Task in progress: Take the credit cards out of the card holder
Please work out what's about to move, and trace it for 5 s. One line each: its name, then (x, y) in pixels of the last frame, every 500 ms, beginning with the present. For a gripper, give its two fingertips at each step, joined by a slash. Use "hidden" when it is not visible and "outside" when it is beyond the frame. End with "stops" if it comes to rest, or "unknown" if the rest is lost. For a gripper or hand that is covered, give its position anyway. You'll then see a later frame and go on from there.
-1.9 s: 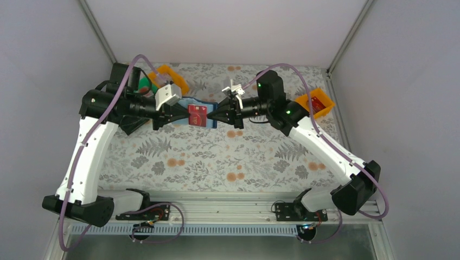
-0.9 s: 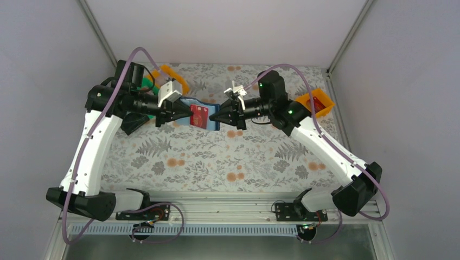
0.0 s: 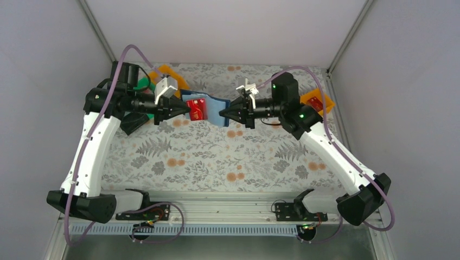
blue card holder: (206, 108) (214, 108) (211, 136) stops
red credit card: (197, 109) (184, 93) (181, 76) (188, 83) (192, 90) (191, 93) (195, 113) (198, 104) (181, 80) (178, 72) (179, 73)
robot's left gripper: (190, 108)/(190, 108) (178, 93)/(178, 93) (175, 77)/(175, 77) (182, 81)/(182, 81) (185, 92)/(185, 92) (183, 91)/(186, 100) (186, 97)/(189, 109) (190, 101)/(190, 101) (167, 74)/(167, 74) (170, 70)/(170, 70) (172, 74)/(172, 74)
robot's right gripper: (220, 112)/(220, 111) (224, 109)/(224, 109) (218, 126)/(227, 128) (205, 104)/(212, 87) (195, 105)/(196, 94) (196, 100)/(196, 100) (200, 119)/(200, 118) (201, 115)/(203, 105) (189, 86)/(202, 68) (174, 90)/(177, 74) (177, 77)/(177, 75)

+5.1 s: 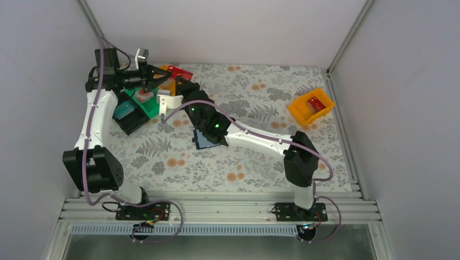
red credit card: (180, 74) (191, 66) hidden hidden hidden hidden hidden hidden (314, 103) hidden (314, 103)
robot's left gripper: (172, 75)/(172, 75) (171, 83)/(173, 70) (151, 73)/(166, 71) (161, 86)/(176, 87) (161, 85)/(176, 85) (161, 85)/(177, 86) (162, 85)/(177, 86) (163, 86)/(178, 87) (162, 84)/(177, 86) (164, 97)/(177, 100) (162, 127)/(177, 131)
robot's right gripper: (178, 75)/(178, 75) (191, 66)/(192, 65) (291, 79)/(291, 79) (316, 95)/(316, 95) (320, 97)/(320, 97) (318, 98)/(319, 97) (313, 99)/(319, 93) (309, 105)/(322, 91) (306, 90)/(323, 77) (282, 77)/(295, 77) (194, 133)/(211, 126)

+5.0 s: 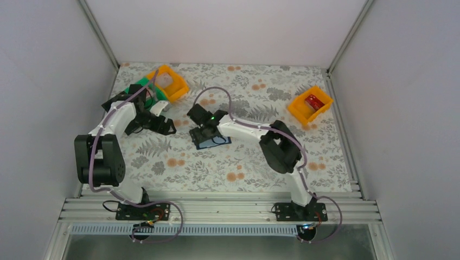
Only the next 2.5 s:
blue card holder: (212, 136) (218, 130) (222, 124) stops
robot's left gripper: (161, 127)/(176, 132) (159, 125)/(174, 130) (157, 113)/(174, 119) (145, 108)/(166, 113) stops
robot's right gripper: (196, 137)/(212, 130) (211, 129)/(222, 129) (221, 99)/(241, 100) (296, 116)/(317, 122) (292, 115)/(313, 120) (286, 110)/(307, 111)

